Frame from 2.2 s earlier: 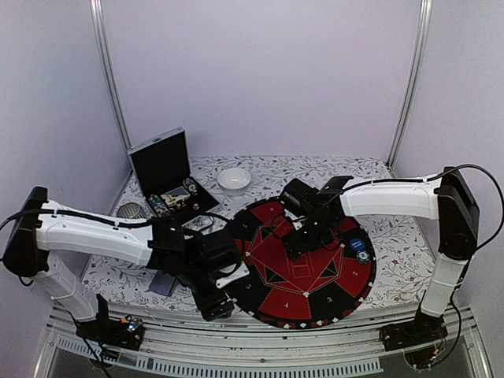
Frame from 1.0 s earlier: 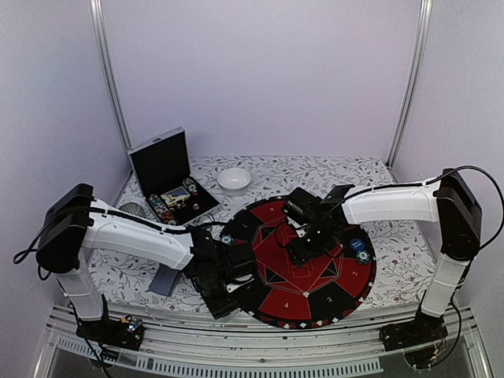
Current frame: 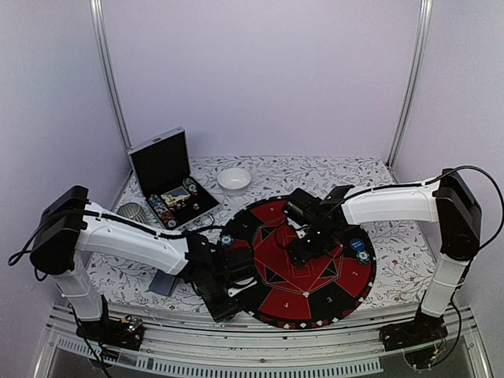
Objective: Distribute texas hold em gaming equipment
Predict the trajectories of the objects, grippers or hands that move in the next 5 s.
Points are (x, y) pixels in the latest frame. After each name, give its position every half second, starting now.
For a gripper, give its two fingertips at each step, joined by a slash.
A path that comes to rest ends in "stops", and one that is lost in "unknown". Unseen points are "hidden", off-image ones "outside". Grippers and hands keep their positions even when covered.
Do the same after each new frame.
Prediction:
robot's left gripper: (221, 302)/(231, 320) (221, 305)/(228, 317) (221, 304)/(227, 316) (214, 295)/(221, 305) (219, 237)/(228, 244) (221, 232)/(229, 239) (219, 233)/(229, 242) (219, 232)/(232, 242) (222, 208)/(240, 222) (164, 188)/(180, 192) (165, 213)/(174, 215)
robot's right gripper: (293, 263)/(316, 252) (293, 265)/(315, 253) (293, 266)/(316, 254) (293, 265)/(316, 253) (297, 247)/(321, 237) (298, 247)/(322, 237) (298, 247)/(322, 237) (298, 247)/(322, 237) (298, 245)/(323, 235) (306, 223)/(333, 213) (307, 229)/(333, 218)

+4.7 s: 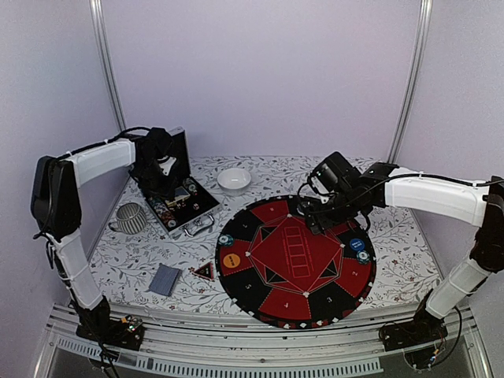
red and black chip stack: (167, 217) hidden hidden hidden hidden hidden hidden hidden (180, 181) (218, 188) (240, 192)
robot's left gripper: (160, 196)/(174, 200) (165, 216)/(174, 219) (163, 215)/(173, 219) (166, 218)/(175, 221) (170, 220)/(177, 223) (166, 217)/(175, 222) (166, 219)/(175, 224) (169, 220)/(174, 222) (174, 180)/(179, 181) (231, 186)/(235, 184) (238, 190)/(241, 188)
robot's right gripper: (307, 225)/(333, 214) (307, 231)/(332, 220) (305, 233)/(330, 223) (305, 234)/(330, 223) (305, 234)/(329, 223) (304, 236)/(328, 225) (303, 239)/(327, 228) (302, 240)/(326, 229) (297, 223)/(321, 213) (231, 205)/(254, 178) (231, 199)/(245, 180)

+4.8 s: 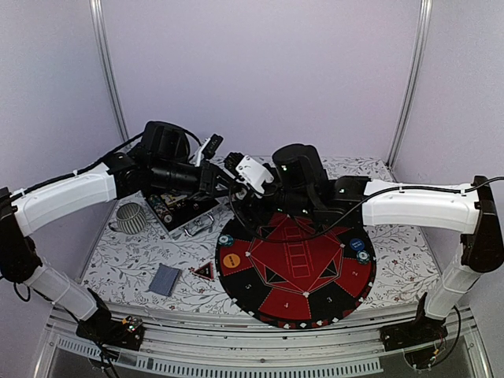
red and black chip stack: (240, 192) hidden hidden hidden hidden hidden hidden hidden hidden (249, 262) (249, 262)
robot's left gripper: (236, 190)/(240, 189) (238, 189)/(241, 188) (239, 193)/(242, 191) (225, 204)/(239, 200) (191, 205)/(208, 201) (190, 206)/(207, 203) (189, 207)/(206, 204) (187, 207)/(204, 204) (184, 205)/(202, 203) (182, 204)/(200, 201) (164, 187)/(184, 188)
robot's right gripper: (228, 205)/(247, 180) (234, 197)/(244, 184) (236, 201)/(246, 187) (246, 222)/(255, 211) (246, 264)/(255, 255) (246, 269)/(254, 260) (245, 268)/(253, 259) (244, 269)/(254, 258) (238, 274)/(257, 252) (226, 253)/(245, 229) (260, 193)/(286, 173)

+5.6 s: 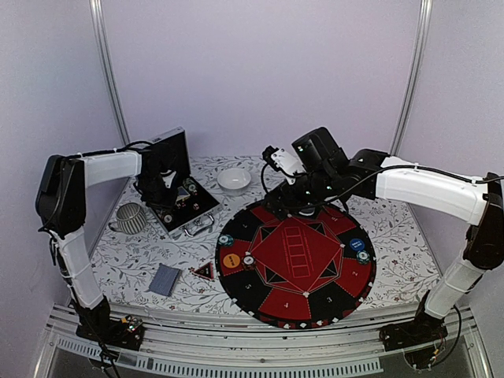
robot's left gripper: (161, 209)/(171, 211) (162, 211)/(171, 213) (162, 214)/(171, 217) (160, 216)/(171, 219) (165, 217)/(174, 220) (170, 215)/(179, 219) (169, 216)/(176, 220) (165, 209)/(172, 213) (166, 210)/(173, 213) (167, 216)/(174, 219) (167, 211)/(168, 212)

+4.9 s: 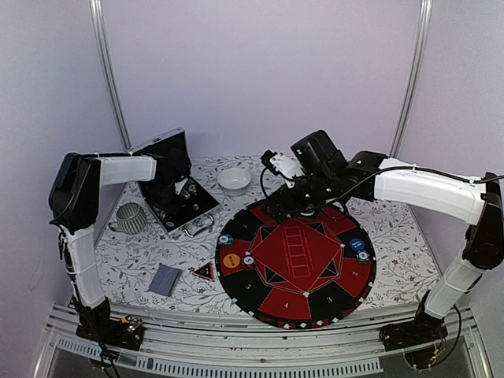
robot's left gripper: (167, 212)/(168, 212) (157, 212)/(162, 215) (158, 211)/(163, 214) (161, 204)/(171, 209) (153, 214)/(167, 224) (155, 217)/(167, 228) (156, 216)/(165, 225) (156, 215)/(165, 222) (157, 216)/(163, 221) (160, 216)/(167, 221) (162, 207)/(170, 211)

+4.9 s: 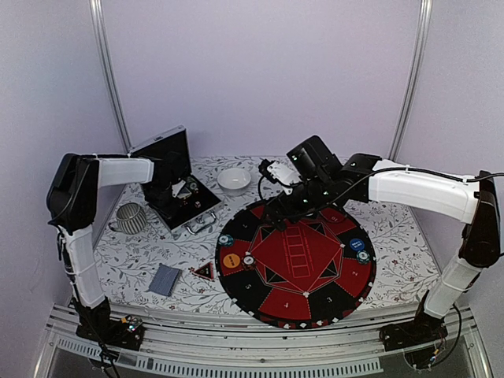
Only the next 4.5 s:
robot's left gripper: (161, 210)/(168, 215) (165, 206)/(173, 210) (163, 209)/(171, 213) (165, 210)/(171, 214) (164, 210)/(171, 214) (160, 213)/(168, 218) (166, 213)/(173, 217) (169, 211)/(176, 216) (168, 215)/(172, 217) (177, 170)/(181, 170)
robot's right gripper: (262, 220)/(286, 199) (263, 221)/(286, 201) (262, 224)/(285, 203) (262, 225)/(285, 204) (262, 225)/(285, 204) (262, 225)/(285, 205) (262, 226)/(285, 206) (262, 227)/(285, 206) (263, 228)/(286, 207) (265, 202)/(290, 181)

